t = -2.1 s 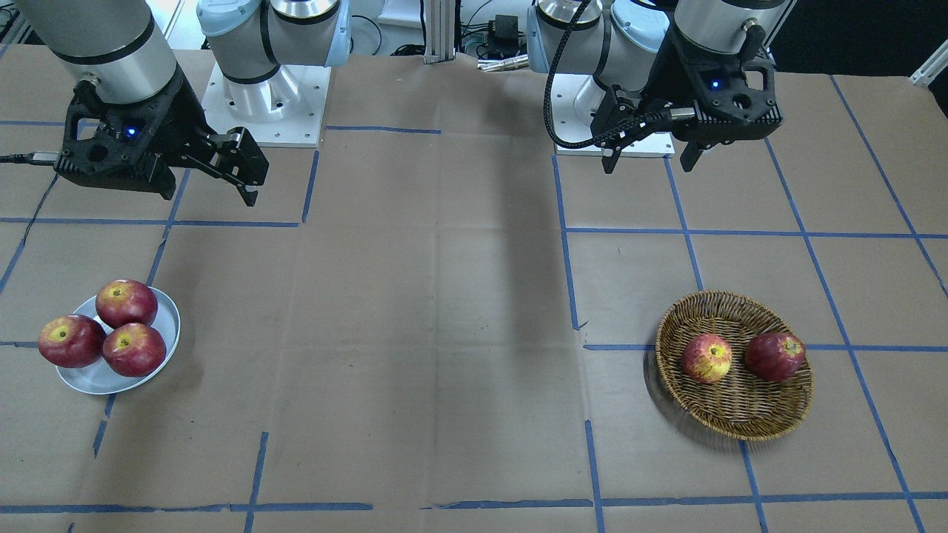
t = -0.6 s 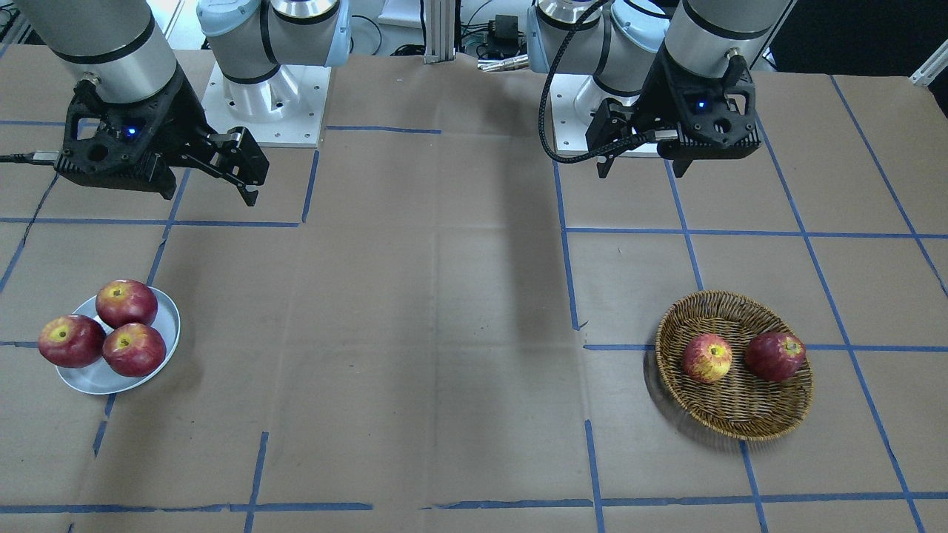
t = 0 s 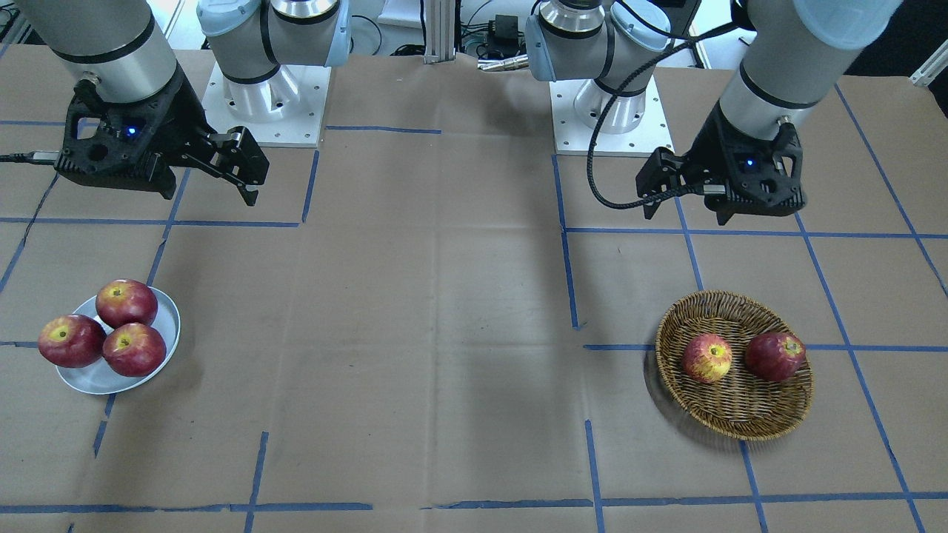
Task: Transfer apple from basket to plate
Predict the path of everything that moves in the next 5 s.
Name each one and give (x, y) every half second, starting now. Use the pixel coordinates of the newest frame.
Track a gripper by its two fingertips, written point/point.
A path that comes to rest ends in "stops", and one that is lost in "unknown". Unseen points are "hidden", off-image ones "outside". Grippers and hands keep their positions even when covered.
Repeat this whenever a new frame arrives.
red-yellow apple: (708, 358) (708, 358) (708, 358) (708, 358) (708, 358) (708, 358) (710, 358) (719, 356) (676, 348) (585, 340) (497, 345)
robot's left gripper: (713, 218)/(647, 213) (745, 286)/(683, 280) (748, 325)/(690, 317) (739, 348)/(684, 337) (731, 360)/(678, 348) (725, 363)/(673, 352) (720, 366)/(677, 358) (728, 361)/(697, 358) (699, 346)/(668, 349) (586, 337)/(555, 343) (492, 350)/(461, 356)

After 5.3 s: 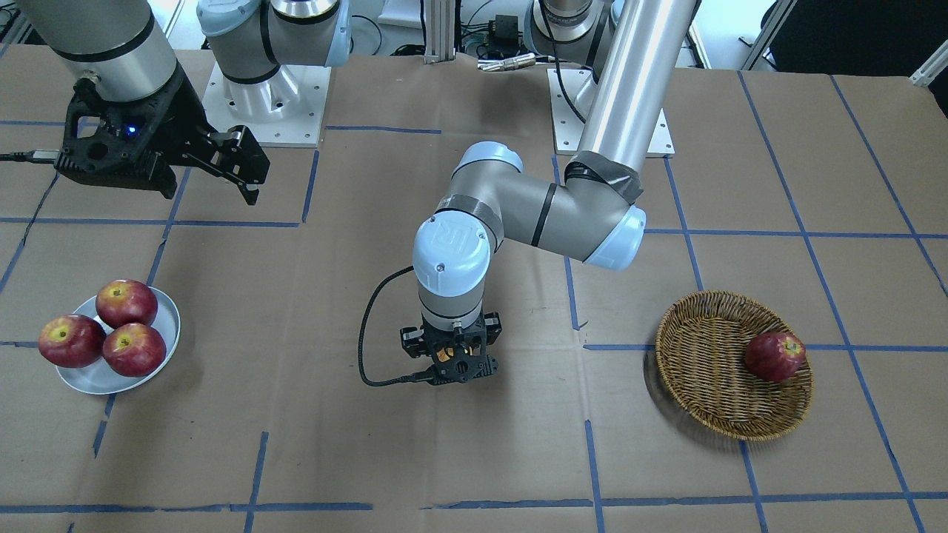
red-yellow apple: (452, 348) (438, 345) (435, 342) (434, 339) (432, 338) (432, 338) (432, 338) hidden hidden hidden hidden
robot's left gripper: (467, 351)/(437, 357) (455, 347)/(425, 352) (451, 344)/(421, 349) (449, 343)/(418, 348) (460, 338)/(407, 346) (543, 294)/(479, 296) (649, 203)/(578, 198) (660, 174)/(590, 168) stops
robot's right gripper: (252, 198)/(177, 192) (251, 197)/(177, 191) (252, 198)/(177, 192) (254, 195)/(180, 189) (251, 190)/(177, 184) (259, 191)/(186, 185) (344, 230)/(274, 224) (444, 295)/(382, 288) (464, 329)/(407, 326) (458, 337)/(405, 336) (455, 344)/(411, 344)

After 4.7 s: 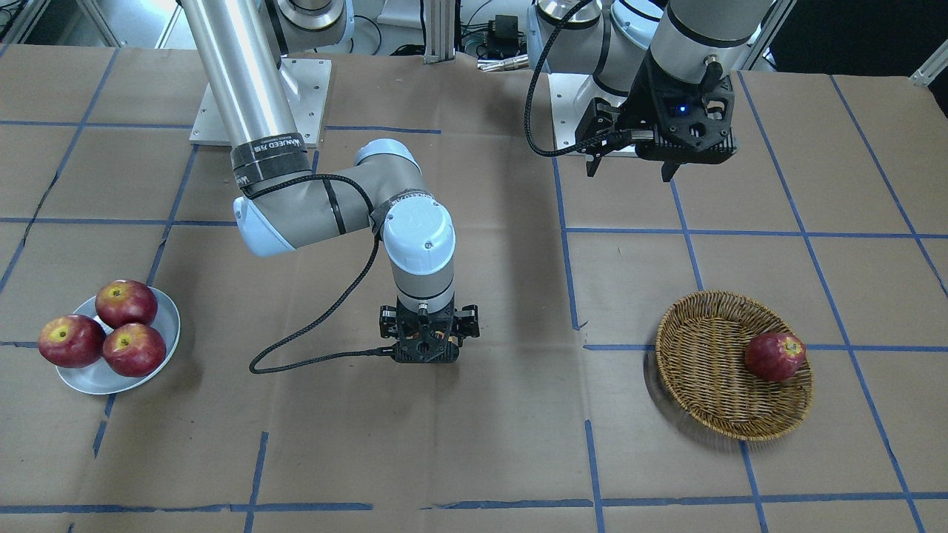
red-yellow apple: hidden hidden (357, 342) (272, 330) (104, 307) (78, 306) (80, 308) (81, 309) stops
robot's right gripper: (458, 339)/(406, 339) (451, 349)/(418, 349) (431, 353)/(399, 353) (278, 327)/(240, 330) (119, 304)/(80, 314) (100, 304)/(63, 314) (106, 311)/(70, 321) (106, 318)/(69, 328) (106, 313)/(66, 324) (86, 295)/(13, 312) (105, 272)/(24, 287)

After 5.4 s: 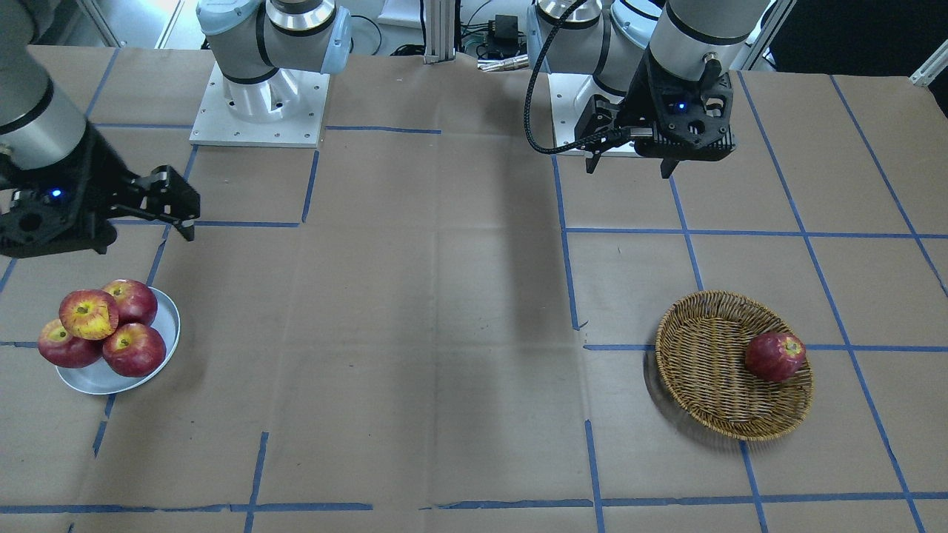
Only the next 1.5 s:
robot's right gripper: (191, 232)/(110, 243) (240, 186)/(163, 189) (247, 185)/(173, 183) (252, 190)/(177, 187)

